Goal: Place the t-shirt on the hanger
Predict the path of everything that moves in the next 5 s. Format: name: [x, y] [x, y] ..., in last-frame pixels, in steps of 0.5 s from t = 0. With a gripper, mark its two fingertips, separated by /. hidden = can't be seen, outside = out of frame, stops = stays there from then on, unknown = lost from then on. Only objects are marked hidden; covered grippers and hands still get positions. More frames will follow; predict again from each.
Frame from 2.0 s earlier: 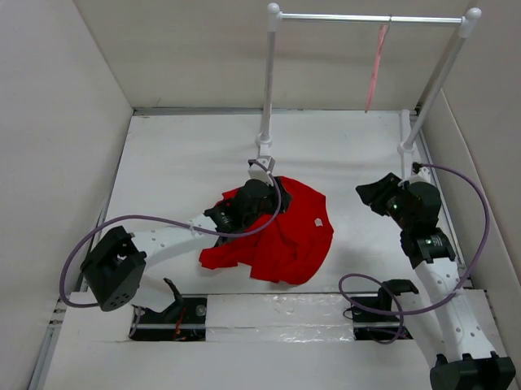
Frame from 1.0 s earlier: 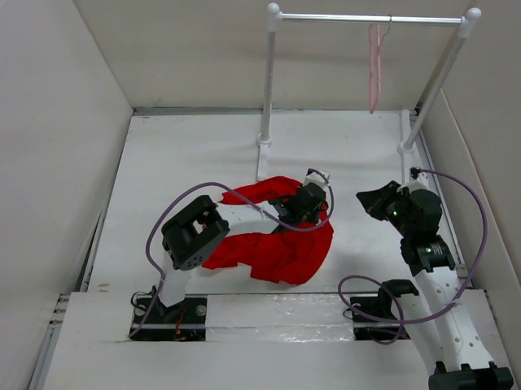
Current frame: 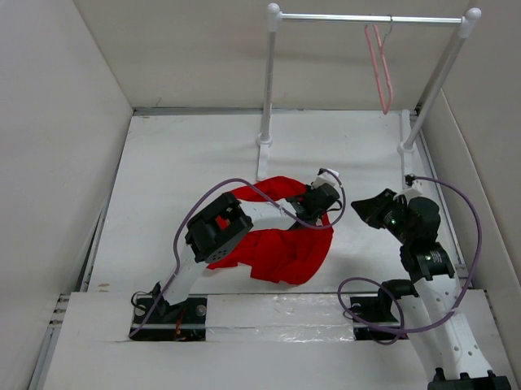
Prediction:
pink hanger: [381, 65] [380, 65] [379, 65] [380, 65] [381, 64] [380, 63] [379, 63] [380, 62] [376, 62] [382, 59] [386, 51]
robot's left gripper: [313, 203]/[314, 203] [314, 203]/[315, 203] [313, 200]/[314, 200] [314, 200]/[315, 201] [315, 198]/[315, 198] [313, 192]/[313, 192] [313, 193]/[313, 193] [309, 201]/[309, 201] stops
robot's right gripper: [351, 201]/[353, 202] [345, 203]/[353, 206] [343, 206]/[350, 210] [342, 206]/[349, 210] [343, 208]/[346, 210] [335, 190]/[335, 190] [359, 92]/[382, 97] [408, 74]/[439, 88] [392, 77]/[417, 86] [391, 75]/[407, 80] [389, 71]/[390, 71]

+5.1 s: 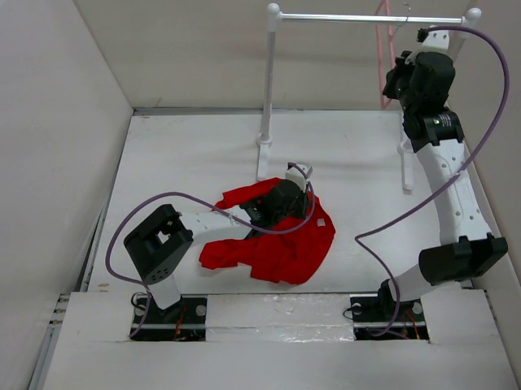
red t-shirt: [272, 229] [270, 229] [264, 227] [259, 222] [260, 222] [259, 221] [256, 216] [252, 199] [249, 182] [261, 166] [255, 160]
pink hanger: [387, 49] [371, 107] [329, 179] [317, 206] [319, 203] [315, 201] [300, 198] [287, 171] [277, 147] [288, 135] [287, 136]
robot's left gripper: [308, 202]/[308, 202] [310, 190]/[310, 190] [293, 176]/[293, 176] [279, 163]/[279, 163] [279, 165]/[279, 165] [280, 162]/[280, 162] [286, 161]/[286, 161] [287, 152]/[287, 152] [285, 149]/[285, 149] [311, 149]/[311, 149] [280, 149]/[296, 155]
robot's right gripper: [394, 71]/[395, 72] [382, 112]/[383, 112] [346, 202]/[346, 202] [334, 225]/[334, 225] [336, 212]/[337, 212] [332, 214]/[333, 214] [310, 214]/[311, 214] [286, 189]/[287, 189] [298, 175]/[298, 175] [305, 166]/[306, 165] [307, 161]/[308, 161]

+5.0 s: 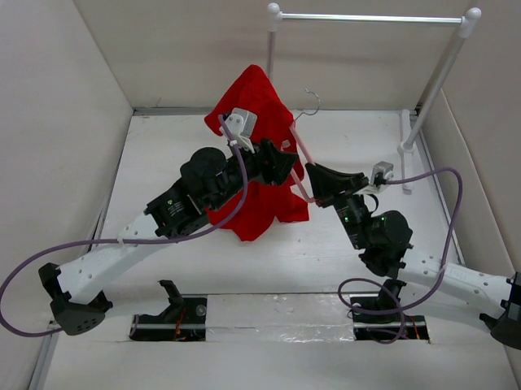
red t-shirt: [255, 160] [256, 165] [256, 168] [256, 168] [254, 169] [251, 172] [250, 173] [248, 170] [250, 167] [257, 169] [260, 184]
pink hanger: [287, 136] [291, 141] [286, 145] [280, 142] [274, 144] [268, 150] [266, 153] [266, 149] [269, 141] [274, 141] [274, 160]
robot's left gripper: [279, 148]/[295, 153] [249, 126]/[265, 121] [273, 121]/[288, 116] [283, 116]/[285, 115] [279, 123]/[280, 122] [270, 129]/[272, 129] [270, 131]/[271, 131] [268, 131]/[269, 130] [269, 116]/[271, 116] [271, 116]/[272, 115] [278, 133]/[279, 133]
robot's right gripper: [309, 161]/[310, 161] [314, 166]/[314, 166] [309, 169]/[310, 169] [295, 169]/[296, 168] [288, 174]/[295, 171] [302, 173]/[303, 173] [278, 197]/[292, 189] [281, 187]/[281, 187] [288, 209]/[288, 209] [294, 220]/[294, 220] [288, 203]/[288, 203]

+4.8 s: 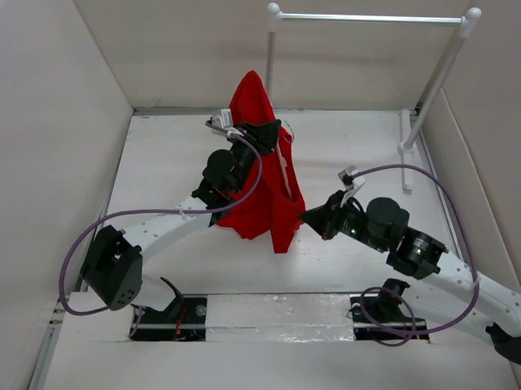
red t-shirt: [259, 171] [262, 199] [261, 209] [260, 212] [260, 212] [263, 213] [264, 213] [265, 214] [266, 214] [266, 210] [289, 223]
pink hanger: [276, 143] [271, 179] [274, 199] [276, 203] [275, 202] [279, 203] [285, 202] [288, 202] [290, 202] [302, 206] [308, 196]
robot's left gripper: [274, 120]/[275, 120] [273, 160]/[274, 160] [276, 183]/[277, 183] [279, 188]/[280, 187] [276, 188]/[277, 188] [266, 183]/[275, 180] [237, 167]/[245, 165] [251, 171]/[261, 172] [262, 159]/[262, 159] [257, 134]/[257, 134] [240, 90]/[240, 90]
robot's right gripper: [299, 214]/[299, 214] [278, 220]/[278, 220] [279, 231]/[290, 227] [276, 219]/[286, 216] [275, 216]/[279, 215] [282, 217]/[282, 217] [289, 215]/[289, 215] [291, 216]/[291, 216] [293, 216]/[293, 216] [303, 221]/[304, 221] [308, 209]/[308, 209]

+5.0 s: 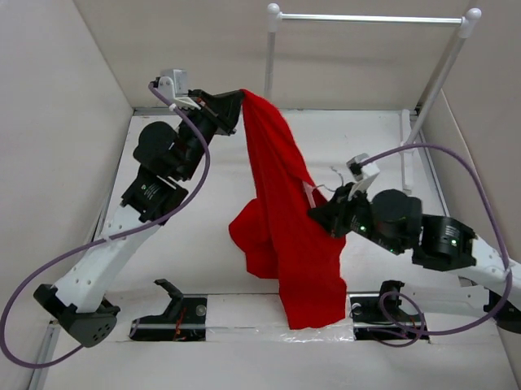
red t-shirt: [289, 223] [287, 217] [302, 207] [299, 216] [325, 175] [353, 131] [371, 120] [388, 118] [387, 120] [383, 126] [389, 117]
pink hanger: [308, 196] [314, 202] [332, 176] [325, 176] [355, 127] [387, 74] [411, 60] [432, 56] [427, 64] [419, 78] [427, 64]
robot's left gripper: [240, 90]/[240, 90] [241, 101]/[241, 101] [244, 96]/[244, 96] [243, 117]/[251, 116] [252, 162]/[252, 162] [282, 203]/[284, 204] [278, 206]/[281, 207] stops
robot's right gripper: [308, 209]/[308, 209] [321, 220]/[322, 220] [326, 205]/[326, 205] [331, 195]/[332, 195] [348, 155]/[349, 155] [385, 84]/[385, 84] [414, 74]/[414, 74] [430, 67]/[430, 67] [426, 63]/[427, 63] [414, 89]/[414, 89] [425, 69]/[425, 69]

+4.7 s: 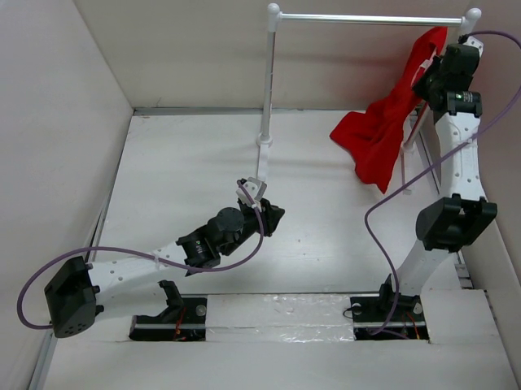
red t-shirt: [387, 124] [391, 111] [396, 102] [395, 106] [392, 110] [389, 104] [389, 97] [394, 93] [396, 94] [397, 102] [398, 109]
pink hanger: [426, 71] [429, 57] [431, 47] [428, 57] [419, 65] [413, 57] [418, 45] [426, 38] [430, 41] [433, 50] [435, 60]
robot's right gripper: [420, 82]/[421, 82] [427, 54]/[427, 55] [428, 58]/[429, 59] [421, 80]/[421, 81] [417, 81]/[417, 81] [402, 85]/[402, 85] [417, 51]/[417, 51] [424, 47]/[424, 48] [428, 53]/[428, 54] [433, 49]/[454, 69] [415, 83]/[435, 100]

